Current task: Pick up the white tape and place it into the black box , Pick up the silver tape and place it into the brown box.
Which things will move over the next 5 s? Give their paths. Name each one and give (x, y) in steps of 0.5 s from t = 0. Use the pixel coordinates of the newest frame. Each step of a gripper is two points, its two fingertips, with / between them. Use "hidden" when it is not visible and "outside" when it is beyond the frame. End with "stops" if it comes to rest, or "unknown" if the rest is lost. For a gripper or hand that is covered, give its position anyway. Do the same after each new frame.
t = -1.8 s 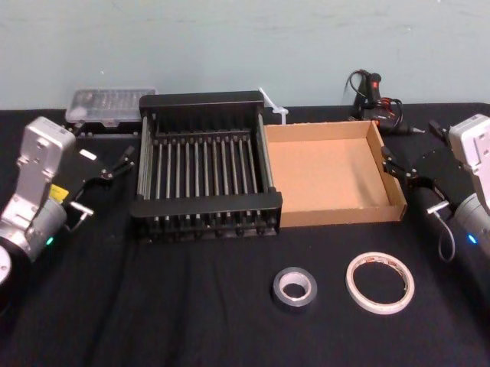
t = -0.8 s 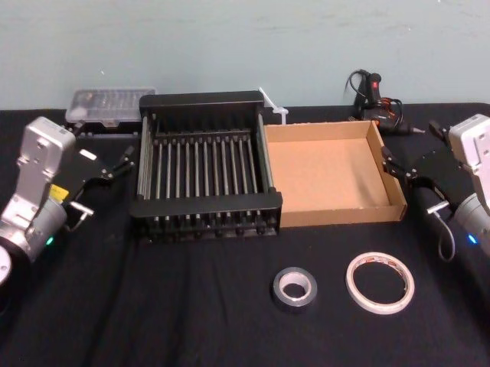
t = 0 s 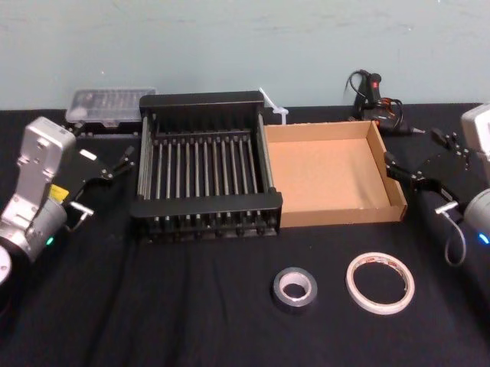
robot's right gripper: (394, 155)/(439, 136) (403, 180)/(448, 160) (396, 226)/(437, 203) (388, 251)/(426, 229) (385, 260)/(423, 239) (384, 265)/(422, 244) (381, 269)/(418, 248) (380, 272)/(416, 251) (381, 272)/(417, 251) (380, 272)/(416, 251) (384, 269)/(412, 253)

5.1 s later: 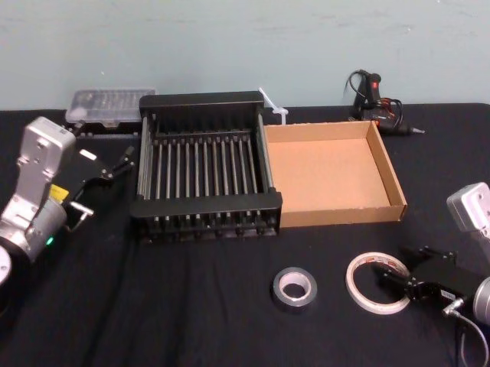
white tape roll: (381, 284) (381, 284) (379, 282) (383, 263) (390, 238) (384, 209) (361, 184) (335, 171) (310, 165) (287, 164) (267, 161)
robot's right gripper: (385, 269)/(410, 254) (396, 264)/(403, 259) (398, 263)/(402, 261) (399, 255)/(404, 253) (414, 222)/(418, 220) (408, 194)/(412, 192) (382, 168)/(386, 166) (356, 153)/(361, 151) (330, 146)/(334, 143) (305, 145)/(309, 142) (285, 140)/(289, 137)

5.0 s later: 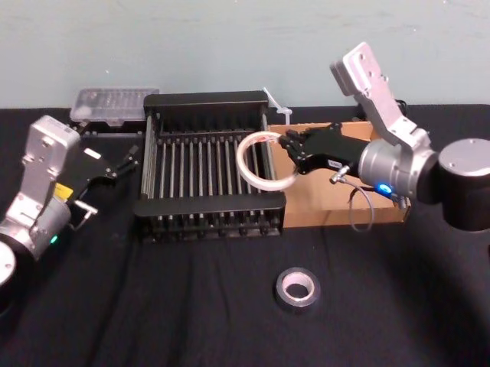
white tape roll: (267, 161) (253, 158) (243, 159) (240, 170) (234, 187) (232, 192) stops
robot's right gripper: (285, 140)/(289, 137) (269, 138)/(273, 135) (260, 139)/(264, 136) (258, 139)/(262, 136) (253, 142)/(265, 132) (245, 148)/(272, 127) (246, 148)/(278, 123) (277, 142)/(311, 119) (305, 178)/(339, 152) (306, 226)/(337, 195) (300, 255)/(329, 222)

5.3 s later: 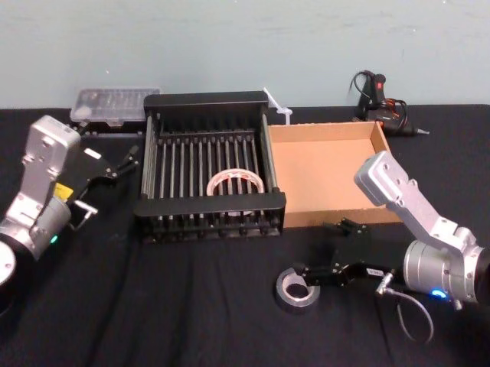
silver tape roll: (296, 290) (296, 290) (296, 290) (296, 290) (296, 290) (296, 290) (297, 287) (299, 284) (301, 281) (309, 259) (330, 218)
robot's right gripper: (298, 264)/(325, 230) (295, 276)/(322, 242) (295, 280)/(322, 247) (295, 282)/(322, 250) (295, 282)/(322, 250) (296, 280)/(320, 251) (302, 273)/(314, 258) (307, 268)/(312, 263) (308, 268)/(313, 262) (317, 247)/(322, 242) (341, 204)/(347, 200)

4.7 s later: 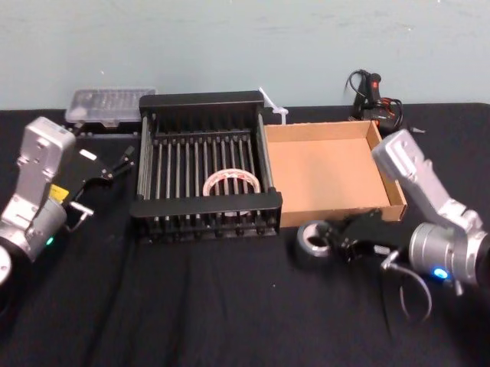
silver tape roll: (317, 242) (338, 201) (348, 182) (348, 175) (350, 177) (350, 185) (350, 193) stops
robot's right gripper: (326, 230)/(331, 226) (349, 190)/(355, 187) (361, 173)/(368, 170) (361, 167)/(368, 164) (361, 167)/(367, 164) (352, 170)/(373, 161) (344, 173)/(382, 158) (343, 172)/(382, 156) (353, 144)/(398, 124) (361, 155)/(407, 136) (364, 155)/(411, 137)

